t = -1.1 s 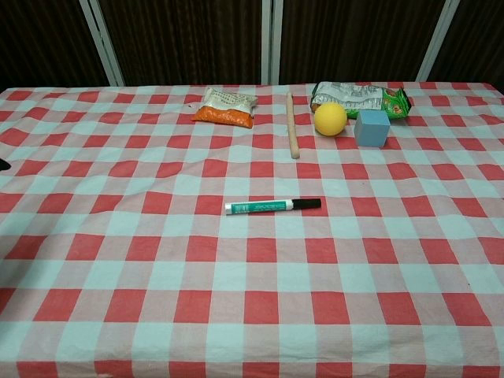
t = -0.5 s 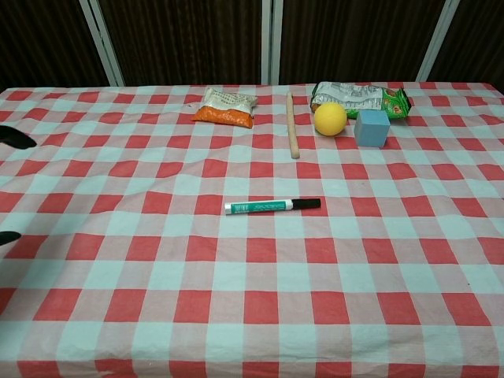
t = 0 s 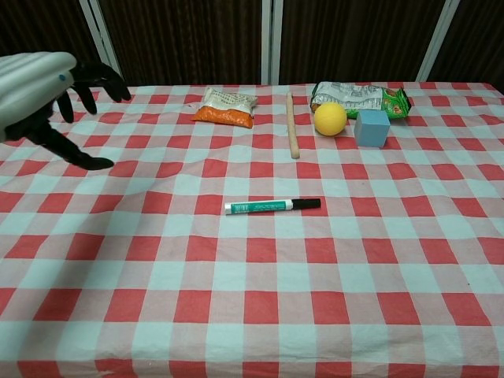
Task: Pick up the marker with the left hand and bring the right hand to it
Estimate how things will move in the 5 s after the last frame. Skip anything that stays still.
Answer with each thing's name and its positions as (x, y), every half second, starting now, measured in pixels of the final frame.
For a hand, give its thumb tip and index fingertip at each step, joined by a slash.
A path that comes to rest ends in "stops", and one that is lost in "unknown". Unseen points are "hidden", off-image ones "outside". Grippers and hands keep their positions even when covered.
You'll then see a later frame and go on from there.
green and white marker: (265, 206) (265, 206) (265, 206) (265, 206) (265, 206) (265, 206) (266, 205) (272, 199) (289, 189) (305, 182) (308, 179)
black marker cap: (306, 204) (306, 204) (306, 204) (306, 204) (306, 204) (306, 204) (307, 202) (313, 194) (331, 182) (350, 174) (354, 171)
left robot hand: (112, 164)/(128, 98) (228, 196)/(237, 155) (248, 212)/(257, 176) (250, 218)/(257, 187) (247, 219)/(254, 192) (243, 220)/(249, 197) (244, 220)/(248, 200) (252, 215)/(254, 196) (268, 206)/(269, 186) (283, 199)/(283, 179) (287, 196)/(286, 176)
right robot hand: outside outside outside outside outside outside outside outside (446, 187)/(429, 139) (387, 178)/(369, 145) (361, 185)/(345, 158)

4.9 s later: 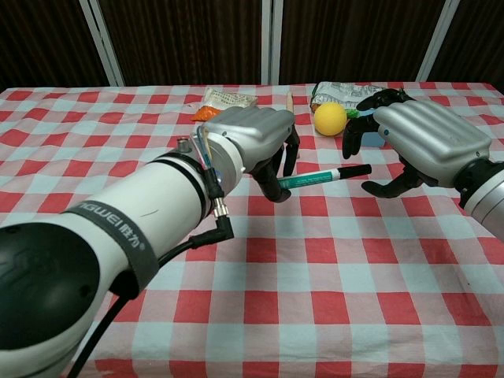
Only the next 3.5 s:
green and white marker: (308, 179) (308, 180) (306, 179) (306, 177) (266, 176) (257, 184) (248, 192) (241, 198)
black marker cap: (354, 171) (354, 172) (353, 172) (357, 167) (383, 170) (377, 176) (370, 182) (365, 187)
left robot hand: (287, 196)/(286, 176) (287, 196)/(286, 176) (285, 195)/(284, 176) (285, 195)/(284, 175) (247, 191)/(248, 173) (159, 200)/(160, 165) (71, 209)/(72, 157) (0, 217)/(2, 150)
right robot hand: (363, 185)/(346, 157) (351, 185)/(339, 161) (346, 182)/(344, 173) (349, 177)/(352, 169) (376, 179)/(381, 170) outside outside outside

